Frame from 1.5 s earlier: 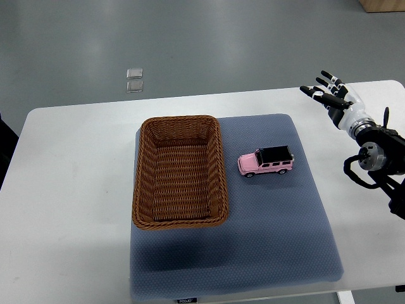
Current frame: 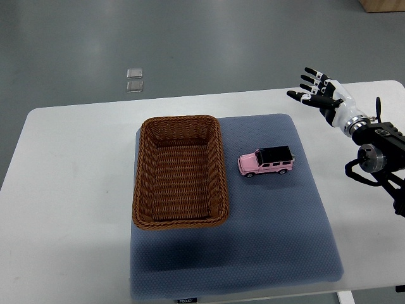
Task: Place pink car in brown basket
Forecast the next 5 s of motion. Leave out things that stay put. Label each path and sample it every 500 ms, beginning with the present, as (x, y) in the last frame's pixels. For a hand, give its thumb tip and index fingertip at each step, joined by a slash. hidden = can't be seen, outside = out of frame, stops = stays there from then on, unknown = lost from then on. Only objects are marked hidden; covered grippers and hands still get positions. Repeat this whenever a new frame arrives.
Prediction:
pink toy car: (266, 161) (266, 161) (266, 161) (266, 161) (266, 161) (265, 137) (226, 102) (180, 148) (183, 160) stops
white and black robot hand: (288, 93)/(306, 69) (275, 113)/(279, 74) (274, 147)/(255, 106) (278, 167)/(251, 134) (280, 173)/(258, 146) (278, 149)/(262, 122) (240, 114)/(222, 84) (198, 155)/(175, 129) (212, 147)/(182, 115) (236, 104)/(234, 63) (281, 98)/(301, 77)

